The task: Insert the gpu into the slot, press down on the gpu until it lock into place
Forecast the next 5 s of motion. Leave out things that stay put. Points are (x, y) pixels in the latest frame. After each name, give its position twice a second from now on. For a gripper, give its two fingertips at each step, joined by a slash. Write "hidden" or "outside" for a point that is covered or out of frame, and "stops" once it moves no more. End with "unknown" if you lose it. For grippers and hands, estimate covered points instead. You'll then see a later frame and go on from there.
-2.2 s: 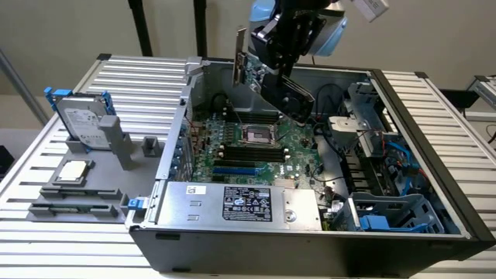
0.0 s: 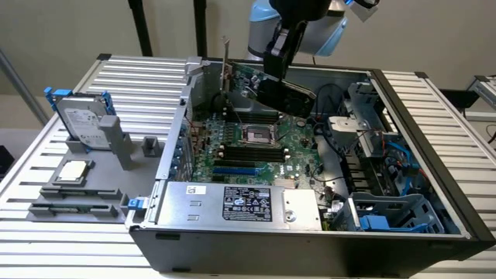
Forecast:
black and green graphics card: (270, 89) (268, 90) (267, 92) (265, 93) (264, 97) (263, 102) (261, 107) (258, 114) (254, 119) (250, 123) (247, 127)
gripper: (274, 81)/(271, 87) (273, 82)/(271, 87) (271, 82)/(270, 88) (270, 84)/(269, 90) (268, 87)/(268, 93) (268, 92)/(268, 98) (267, 98)/(267, 105) (264, 104)/(264, 111) (260, 109)/(260, 116) (255, 114)/(254, 121) (249, 117)/(249, 125)

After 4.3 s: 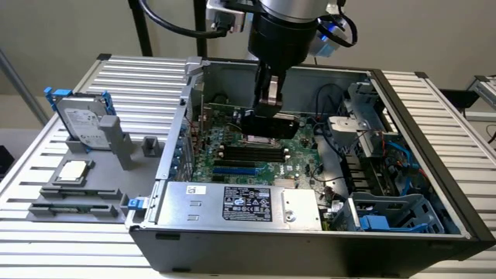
black and green graphics card: (251, 122) (248, 126) (246, 129) (243, 133) (240, 137) (240, 140) (239, 142) (239, 145) (239, 148) (237, 150) (236, 152)
gripper: (257, 112)/(257, 119) (251, 116)/(251, 123) (245, 119)/(245, 127) (245, 123)/(245, 130) (245, 127)/(244, 134) (244, 130)/(244, 138) (244, 134)/(244, 141) (244, 137)/(243, 144) (243, 140)/(242, 147) (242, 143)/(241, 150) (241, 146)/(241, 153)

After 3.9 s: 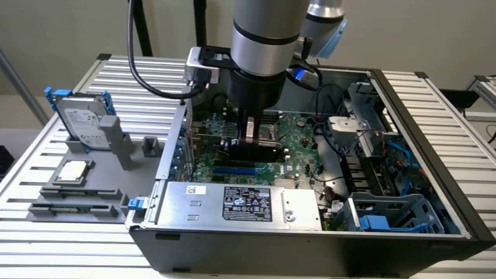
black and green graphics card: (239, 147) (238, 149) (237, 151) (236, 154) (234, 156) (234, 157) stops
gripper: (243, 140)/(243, 147) (242, 143)/(242, 150) (241, 145)/(241, 152) (240, 147)/(240, 154) (240, 147)/(239, 154) (239, 148)/(238, 155) (238, 150)/(238, 157) stops

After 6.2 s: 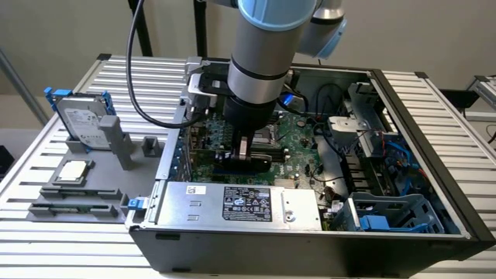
gripper: (236, 152)/(236, 159) (235, 153)/(235, 159) (235, 153)/(235, 160) (236, 155)/(235, 161) (236, 156)/(235, 163) (236, 154)/(235, 162) (236, 145)/(236, 156) (236, 142)/(236, 151) (234, 144)/(234, 145) (233, 147)/(233, 147) (232, 150)/(232, 150)

